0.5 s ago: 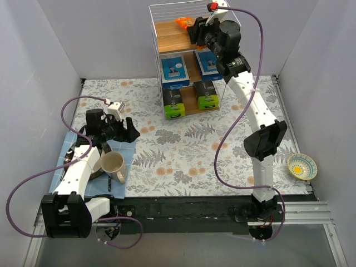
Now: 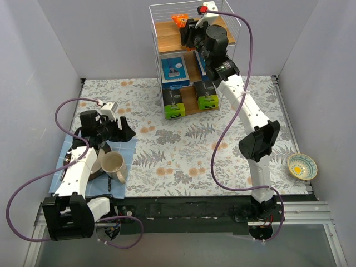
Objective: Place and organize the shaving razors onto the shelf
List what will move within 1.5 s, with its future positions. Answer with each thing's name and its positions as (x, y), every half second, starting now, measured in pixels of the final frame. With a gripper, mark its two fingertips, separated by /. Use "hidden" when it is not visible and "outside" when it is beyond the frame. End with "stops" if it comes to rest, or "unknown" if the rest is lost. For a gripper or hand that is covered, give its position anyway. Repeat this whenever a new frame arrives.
robot's left gripper: (123, 132)/(135, 133) (122, 119)/(133, 120) (117, 92)/(133, 94) (118, 97)/(134, 98)
robot's right gripper: (181, 29)/(189, 27) (182, 26)/(203, 21) (206, 107)/(222, 92) (220, 131)/(236, 117)

